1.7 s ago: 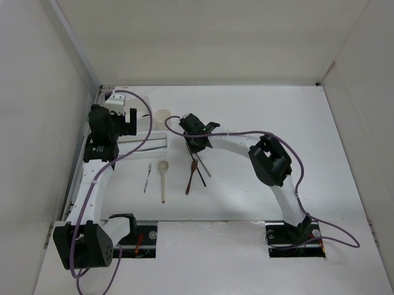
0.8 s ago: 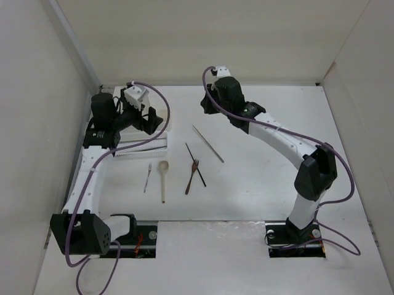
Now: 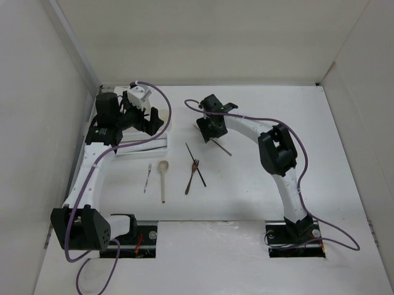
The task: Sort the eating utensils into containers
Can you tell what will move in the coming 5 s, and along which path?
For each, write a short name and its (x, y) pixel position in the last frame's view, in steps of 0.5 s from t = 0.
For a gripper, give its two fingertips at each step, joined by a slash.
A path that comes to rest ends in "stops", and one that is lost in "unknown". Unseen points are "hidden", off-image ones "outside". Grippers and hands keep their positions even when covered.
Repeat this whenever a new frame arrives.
silver chopstick: (212, 140) (213, 142) (200, 110) (175, 90) (163, 88) (158, 98) (149, 129) (144, 139) (141, 142) stops
robot's left gripper: (146, 110)/(164, 122) (144, 110)/(163, 122) (154, 113)/(169, 129) (170, 111)/(179, 127) (168, 107)/(174, 113) (163, 115)/(164, 116) (131, 144)/(132, 146) (126, 140)/(127, 142) (123, 141)/(124, 143) (120, 132)/(123, 141) (110, 111)/(119, 118)
robot's right gripper: (207, 141)/(217, 137) (214, 142)/(214, 142) (205, 115)/(205, 115) (169, 95)/(169, 95) (164, 97)/(164, 97) (163, 100)/(165, 99) (194, 102)/(202, 99) (200, 101)/(208, 99) (201, 99)/(209, 97) (194, 110)/(205, 107) (188, 150)/(197, 145)

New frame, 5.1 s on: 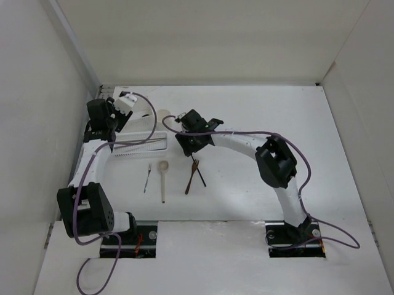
black chopstick: (196, 165) (196, 165) (201, 162) (217, 157) (221, 157) stops
robot's left gripper: (110, 112)/(120, 118) (104, 112)/(115, 115) (119, 112)/(133, 123) (136, 110)/(143, 124) (140, 119)/(143, 130) (141, 120)/(141, 123) (140, 121)/(140, 123) (138, 114)/(141, 130) (129, 95)/(139, 115) (108, 74)/(132, 82) (129, 82)/(150, 92)
robot's right gripper: (187, 153)/(195, 148) (188, 155)/(195, 150) (194, 151)/(194, 151) (211, 146)/(211, 146) (216, 145)/(216, 145) (217, 145)/(217, 145) (216, 144)/(216, 144) (215, 145)/(217, 144) (213, 150)/(218, 148) (218, 154)/(219, 154) (223, 154)/(223, 154)

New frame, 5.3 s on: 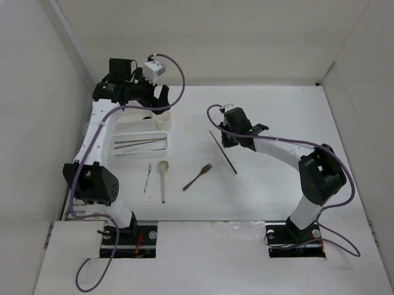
black chopstick: (223, 152) (229, 146) (232, 142) (233, 142) (233, 144) (218, 115) (199, 94) (184, 91) (167, 106) (143, 137) (142, 139)
robot's left gripper: (154, 94)/(170, 107) (172, 99)/(184, 114) (157, 95)/(172, 108) (156, 96)/(171, 108) (156, 96)/(171, 108) (168, 103)/(182, 119) (190, 106)/(201, 119) (193, 106)/(194, 107) (152, 125)/(153, 126) (130, 136)/(130, 137) (131, 138)/(131, 139)
robot's right gripper: (223, 142)/(223, 142) (210, 96)/(221, 94) (228, 143)/(240, 138) (233, 143)/(236, 141) (234, 143)/(234, 143) (227, 118)/(227, 118) (192, 92)/(192, 92) (189, 91)/(189, 91) (201, 103)/(203, 103) (218, 96)/(219, 96) (218, 99)/(220, 99)

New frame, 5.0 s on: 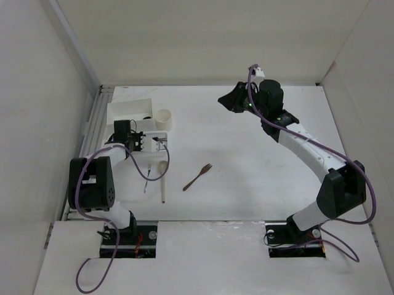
brown wooden fork: (198, 177) (198, 177) (198, 177) (198, 177) (198, 177) (198, 177) (198, 177) (200, 175) (198, 150) (181, 108) (167, 93)
robot's left gripper: (130, 137)/(130, 139) (127, 131)/(127, 142) (119, 109)/(124, 121) (124, 124)/(130, 133) (179, 139)/(187, 157) (194, 171)/(199, 185) (189, 180)/(193, 189) (191, 181)/(192, 183) (194, 159)/(195, 160) (180, 103)/(182, 104) (161, 97)/(163, 98)
robot's right gripper: (219, 99)/(220, 99) (217, 98)/(221, 98) (211, 106)/(219, 105) (216, 121)/(225, 120) (221, 129)/(237, 129) (243, 122)/(260, 125) (247, 123)/(264, 126) (252, 121)/(270, 124) (254, 120)/(271, 123) (242, 114)/(258, 116) (231, 99)/(247, 101)

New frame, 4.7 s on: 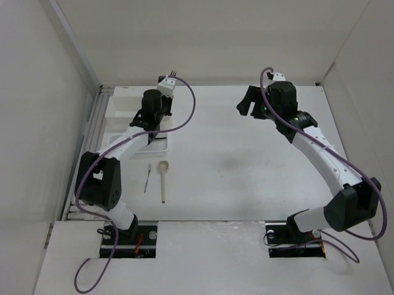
brown wooden fork: (171, 93) (165, 94) (164, 102) (164, 107) hidden hidden (164, 109) stops
robot's left gripper: (167, 99)/(169, 100) (163, 100)/(165, 100) (164, 107)/(166, 108) (164, 114)/(166, 114) (163, 113)/(165, 114) (161, 114)/(166, 115) (158, 110)/(168, 111) (154, 111)/(171, 115) (158, 146)/(168, 149) (155, 153)/(169, 153) (155, 182)/(171, 180)
robot's right gripper: (238, 106)/(254, 108) (231, 101)/(246, 103) (236, 99)/(252, 101) (242, 95)/(258, 98) (243, 97)/(259, 100) (243, 97)/(259, 100) (243, 99)/(259, 102) (242, 103)/(260, 106) (226, 129)/(245, 129) (231, 132)/(251, 133) (232, 136)/(252, 137)

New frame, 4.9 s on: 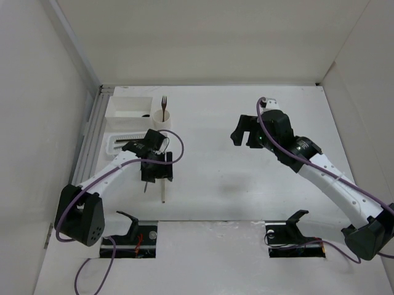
beige spoon: (163, 181) (163, 181) (164, 179) hidden hidden (133, 111) (133, 114) hidden (133, 114) stops
robot's left gripper: (156, 180)/(171, 179) (159, 182)/(172, 180) (165, 180)/(167, 179) (170, 113)/(173, 115) (123, 91)/(124, 93) (130, 92)/(131, 104) (124, 78)/(133, 92) (140, 130)/(151, 134) (147, 170)/(156, 175) (146, 174)/(151, 176) (146, 176)/(149, 177)
robot's right gripper: (232, 135)/(252, 136) (233, 137)/(253, 137) (236, 134)/(257, 135) (229, 117)/(249, 117) (226, 102)/(245, 102) (226, 97)/(245, 98) (228, 98)/(246, 99) (221, 112)/(240, 111) (217, 123)/(236, 121) (221, 123)/(241, 122) (222, 122)/(243, 122)

